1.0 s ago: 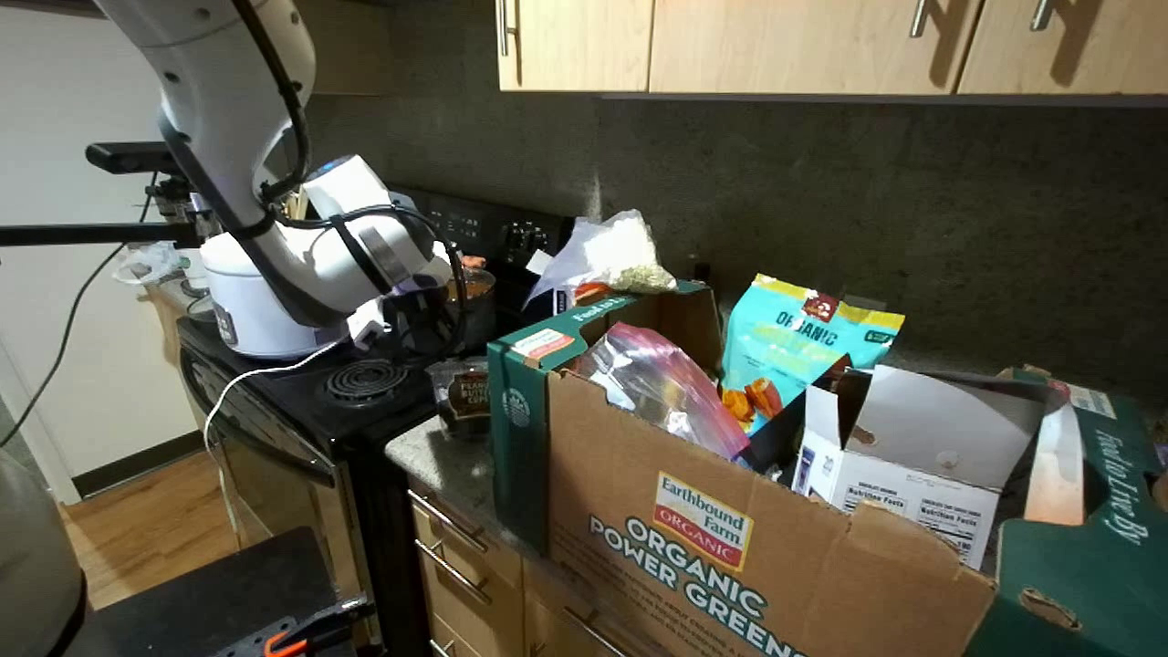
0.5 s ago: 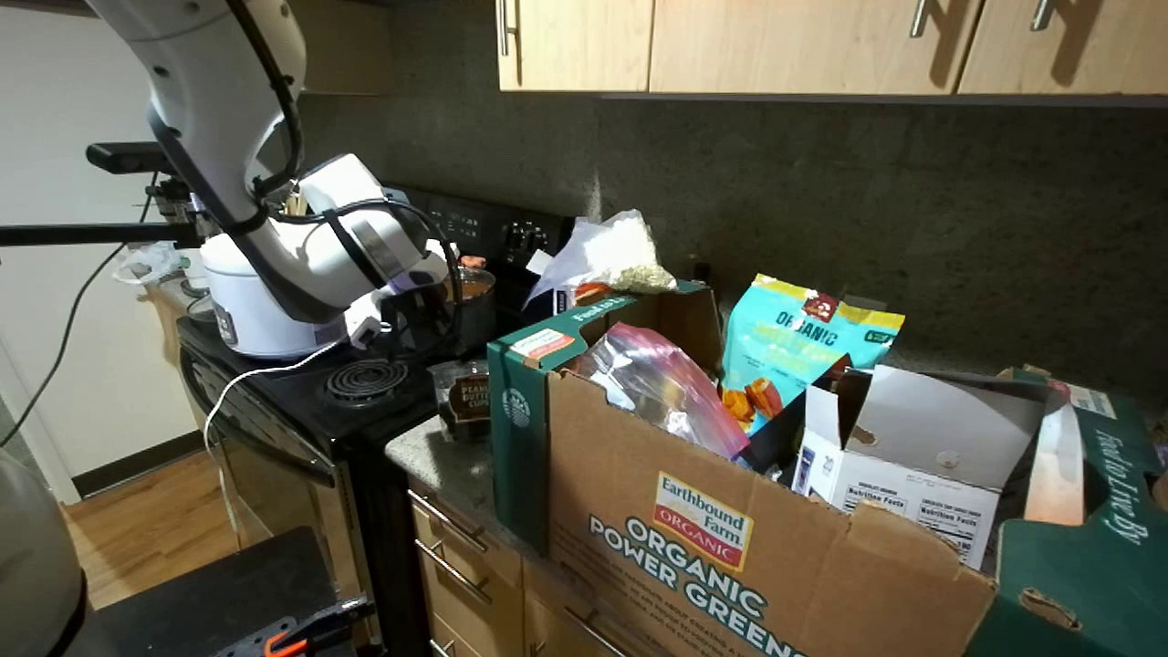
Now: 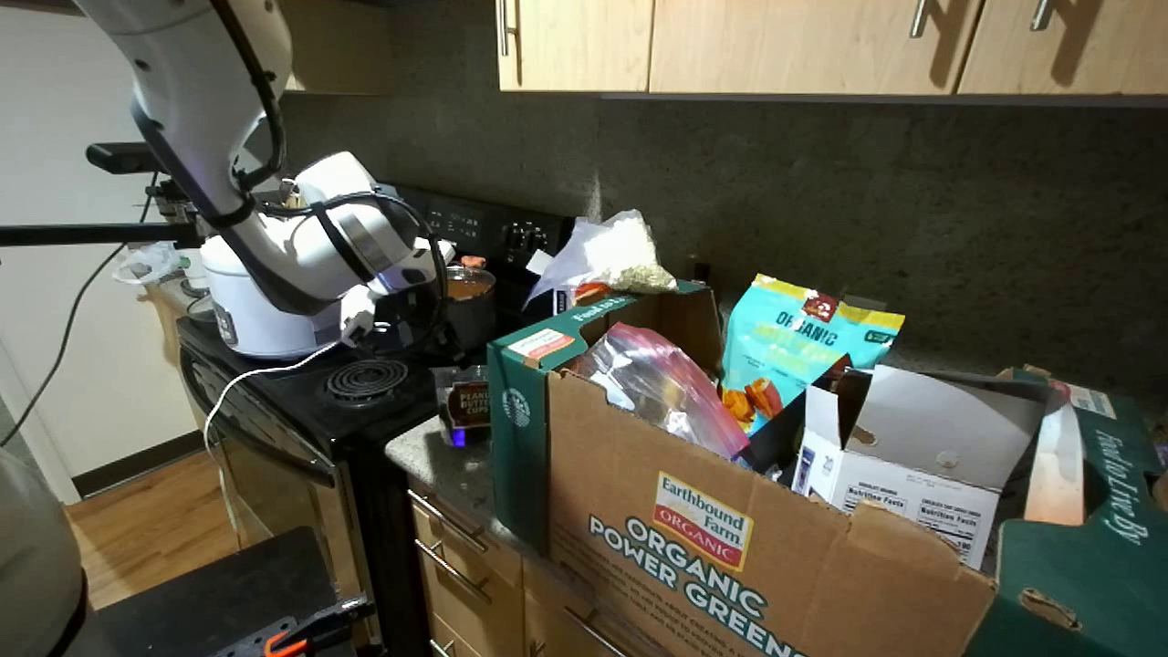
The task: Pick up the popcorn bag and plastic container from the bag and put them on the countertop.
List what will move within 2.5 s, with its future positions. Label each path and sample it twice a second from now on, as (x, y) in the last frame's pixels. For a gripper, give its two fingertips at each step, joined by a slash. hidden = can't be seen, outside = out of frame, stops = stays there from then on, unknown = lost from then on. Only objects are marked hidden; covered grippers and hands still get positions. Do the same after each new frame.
gripper: (466, 363)/(466, 362) (462, 369)/(461, 368) (449, 375)/(449, 375) (447, 381)/(447, 380) stops

